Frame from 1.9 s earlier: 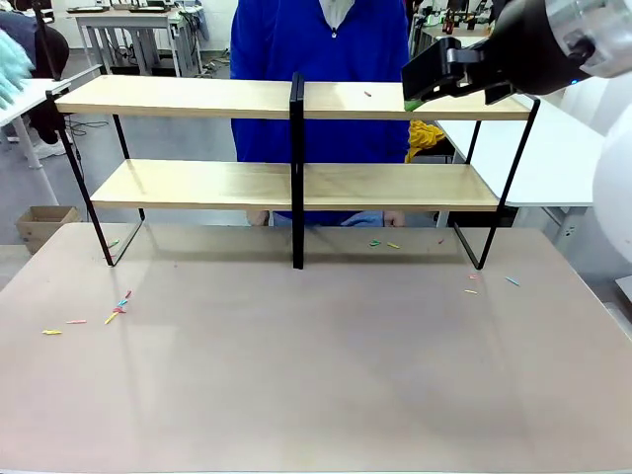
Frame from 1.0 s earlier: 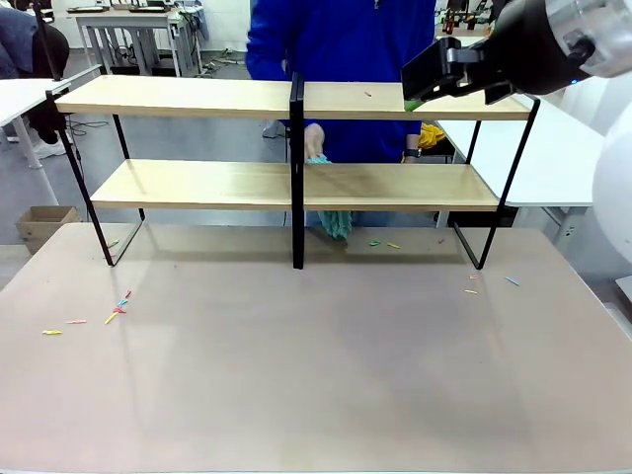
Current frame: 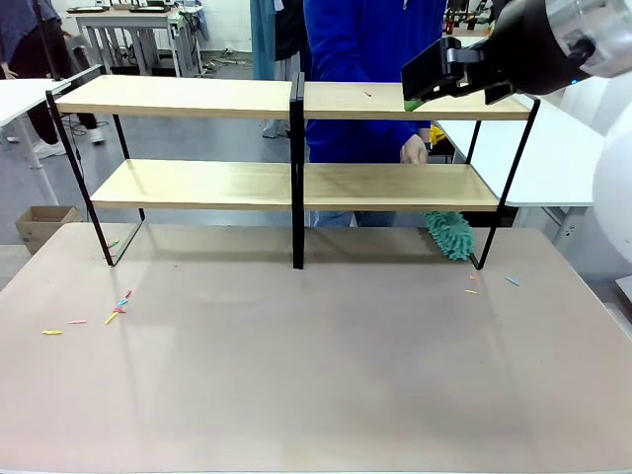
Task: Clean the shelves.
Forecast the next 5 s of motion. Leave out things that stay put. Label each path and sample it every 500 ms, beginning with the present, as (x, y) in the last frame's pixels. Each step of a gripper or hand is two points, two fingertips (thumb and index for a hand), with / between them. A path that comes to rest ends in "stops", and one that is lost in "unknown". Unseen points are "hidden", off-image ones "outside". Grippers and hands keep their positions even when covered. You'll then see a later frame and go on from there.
turquoise microfiber duster with flat handle: hidden (61, 19) (169, 14) (192, 16) (285, 25) (331, 56) (347, 70) (350, 74) stops
turquoise microfiber duster: (440, 212) (450, 207) (429, 198) (360, 200) hidden hidden (285, 213) (288, 213) (291, 213) (294, 213) (297, 213)
left gripper: outside outside (83, 21)/(78, 29) (120, 24)/(113, 31) (250, 35)/(241, 40) (310, 71)/(300, 75) (327, 84)/(316, 87) (324, 86)/(314, 89) (318, 85)/(308, 89) (311, 85)/(302, 88) (304, 84)/(296, 87)
hand on the left: (424, 160)/(416, 167) (426, 157)/(419, 164) (392, 151)/(387, 164) (315, 171)/(309, 179) (280, 209)/(276, 217) (273, 219)/(267, 226) (281, 214)/(276, 222) outside outside outside outside
hand on the right: outside outside outside (410, 200)/(414, 210) (393, 214)/(396, 223) (389, 220)/(395, 227) (389, 213)/(390, 220) (391, 211)/(391, 218) (393, 211)/(392, 218) stops

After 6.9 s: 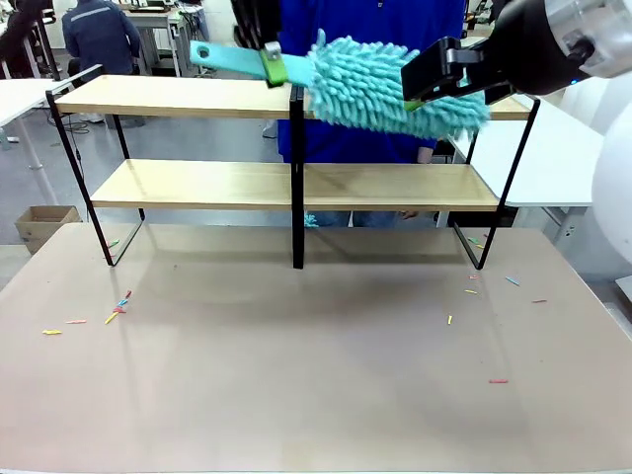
turquoise microfiber duster with flat handle: (348, 84) (206, 67) (94, 65) (54, 77) (54, 76) hidden hidden hidden hidden hidden (28, 130)
left gripper: (278, 81)/(274, 85) (111, 59)/(105, 64) (10, 45)/(4, 51) outside outside outside outside outside outside outside outside
right gripper: (407, 107)/(487, 101) (407, 107)/(487, 101) (407, 107)/(487, 101) (407, 107)/(487, 101) (407, 107)/(487, 101) (407, 107)/(487, 101) (407, 107)/(487, 101) (407, 107)/(487, 101) (407, 107)/(487, 101) (407, 107)/(487, 101) (485, 139)/(549, 159)

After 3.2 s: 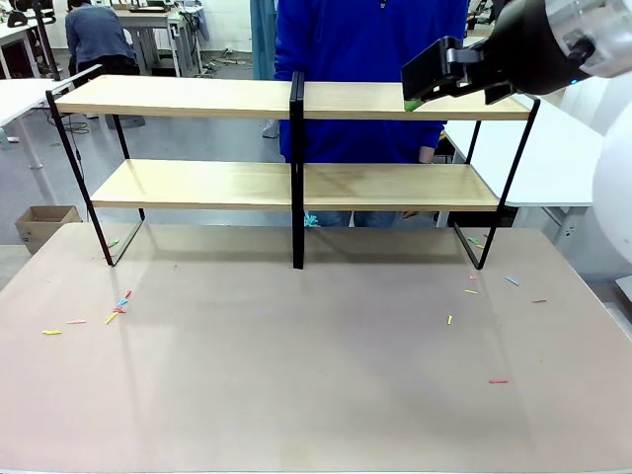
turquoise microfiber duster with flat handle: hidden hidden hidden hidden (28, 130) (84, 240) (131, 291) (184, 334) (191, 370) (188, 391) (186, 392)
left gripper: outside outside outside outside outside outside (14, 341)/(19, 333) (87, 354)/(91, 342) (97, 347)/(106, 334) outside outside
right gripper: (407, 107)/(487, 101) (407, 107)/(487, 101) (407, 107)/(487, 101) (407, 107)/(487, 101) (537, 161)/(591, 199) (603, 203)/(628, 252) (622, 231)/(630, 284) (600, 228)/(624, 282) (596, 228)/(622, 280) (605, 207)/(619, 267) (620, 174)/(614, 245)

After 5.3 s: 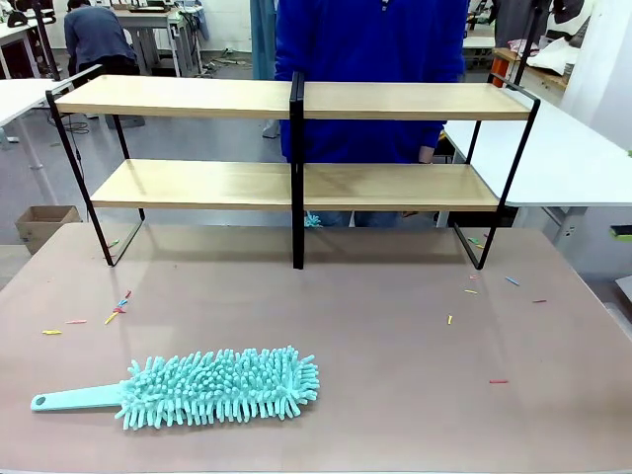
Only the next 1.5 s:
right gripper: (629, 154)/(611, 232) (630, 157)/(617, 233) (630, 160)/(623, 233) (630, 163)/(627, 234)

